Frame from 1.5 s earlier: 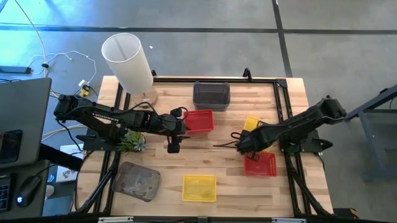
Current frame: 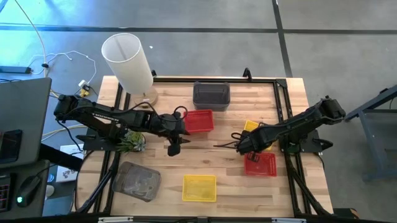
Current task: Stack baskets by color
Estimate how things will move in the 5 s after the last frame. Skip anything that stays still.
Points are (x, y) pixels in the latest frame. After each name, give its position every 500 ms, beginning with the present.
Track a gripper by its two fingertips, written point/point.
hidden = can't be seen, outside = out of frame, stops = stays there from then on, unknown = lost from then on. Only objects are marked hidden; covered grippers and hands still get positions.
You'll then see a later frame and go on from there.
yellow basket: (199, 188) (199, 188) (199, 188) (199, 188) (199, 188) (199, 188) (198, 187) (196, 185) (200, 175) (204, 161) (205, 153)
robot's left gripper: (190, 135)/(190, 141) (190, 142)/(189, 147) (189, 155)/(188, 162) (192, 166)/(191, 173) (194, 170)/(193, 176) (194, 172)/(193, 178) (191, 174)/(191, 179) (192, 175)/(192, 176) (196, 162)/(196, 162) (200, 148)/(200, 148) (202, 141)/(202, 141)
robot's right gripper: (256, 145)/(258, 141) (247, 138)/(249, 134) (238, 136)/(240, 132) (233, 135)/(236, 131) (233, 135)/(235, 131) (232, 135)/(235, 131) (232, 134)/(234, 130) (226, 140)/(228, 136) (218, 149)/(219, 144) (215, 148)/(216, 142) (214, 146)/(214, 139)

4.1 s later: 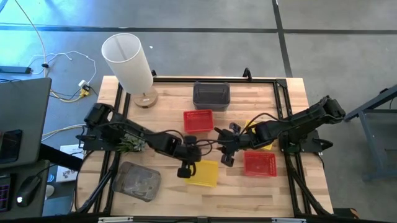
yellow basket: (202, 172) (204, 158) (205, 152) (209, 155) (209, 154) (209, 154) (210, 153) (213, 155) (218, 158) (231, 148) (244, 138)
robot's left gripper: (197, 160)/(197, 160) (200, 146)/(200, 146) (202, 141)/(202, 141) (204, 145)/(204, 145) (204, 145)/(204, 145) (204, 144)/(204, 145) (204, 141)/(203, 147) (200, 138)/(199, 144) (191, 140)/(191, 145) (188, 138)/(187, 143) (189, 124)/(189, 130)
robot's right gripper: (217, 149)/(218, 144) (214, 146)/(215, 140) (214, 146)/(214, 139) (216, 146)/(217, 140) (217, 144)/(217, 144) (217, 143)/(217, 143) (218, 143)/(218, 143) (224, 148)/(224, 148) (228, 150)/(228, 150) (241, 140)/(241, 140) (253, 125)/(253, 125)

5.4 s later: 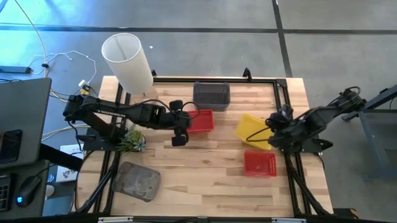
robot's left gripper: (189, 121)/(190, 126) (190, 123)/(190, 128) (190, 123)/(190, 128) (190, 123)/(191, 128) (190, 123)/(191, 128) (194, 121)/(194, 127) (194, 117)/(195, 122) stops

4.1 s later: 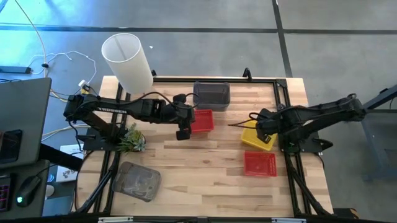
yellow basket: (258, 135) (259, 135) (260, 134) (261, 134) (262, 134) (262, 134) (263, 135) (264, 137) stops
robot's left gripper: (194, 115)/(195, 120) (194, 115)/(195, 120) (194, 115)/(195, 120) (194, 115)/(195, 120) (194, 115)/(195, 120) (194, 115)/(194, 120) (194, 115)/(194, 120) (194, 115)/(194, 120) (194, 115)/(194, 120) (192, 116)/(192, 122) (189, 127)/(189, 132)
robot's right gripper: (265, 125)/(267, 121) (262, 128)/(266, 122) (263, 126)/(266, 122) (268, 123)/(268, 123) (267, 124)/(267, 124) (268, 125)/(268, 125) (268, 125)/(268, 125) (271, 131)/(271, 131) (268, 126)/(270, 122) (258, 132)/(260, 128) (256, 148)/(258, 143)

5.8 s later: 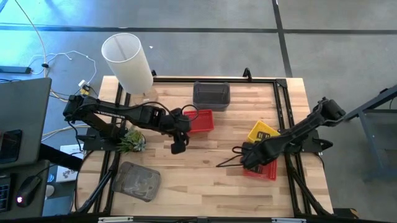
red basket: (261, 166) (261, 166) (260, 168) (248, 166) (233, 153) (218, 128) (211, 121) (205, 118) (201, 117) (203, 121) (206, 125)
red basket: (198, 121) (198, 121) (198, 121) (198, 121) (198, 121) (198, 121) (198, 121) (198, 121) (198, 121) (201, 123) (205, 126)
robot's left gripper: (189, 132)/(189, 137) (188, 133)/(188, 138) (181, 136)/(181, 141) (174, 143)/(173, 148) (163, 145)/(163, 150) (160, 142)/(160, 147) (161, 132)/(161, 137) stops
robot's right gripper: (255, 155)/(256, 150) (256, 158)/(257, 154) (257, 157)/(257, 157) (247, 155)/(247, 155) (232, 143)/(232, 143) (216, 119)/(216, 119) (205, 98)/(205, 98) (202, 105)/(202, 105) (197, 108)/(197, 108) (197, 111)/(197, 111) (203, 117)/(203, 117)

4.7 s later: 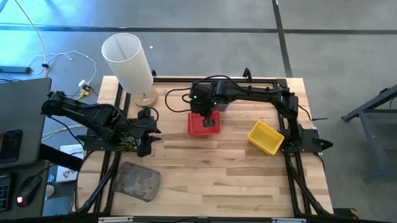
red basket: (204, 123) (207, 126) (208, 127) (210, 128) stops
red basket: (203, 124) (207, 127) (208, 128) (209, 129) stops
robot's left gripper: (161, 133)/(161, 138) (161, 133)/(161, 138) (161, 133)/(161, 138) (161, 133)/(161, 138) (161, 133)/(161, 138) (159, 132)/(159, 137) (156, 136)/(156, 141) (152, 140)/(152, 145) (148, 145)/(147, 150) (144, 154)/(143, 159) (143, 160)/(142, 165)
robot's right gripper: (200, 114)/(200, 114) (203, 117)/(203, 117) (205, 118)/(205, 118) (207, 121)/(207, 120) (207, 122)/(208, 117) (208, 118)/(210, 112) (220, 117)/(221, 111) (227, 113)/(229, 107) stops

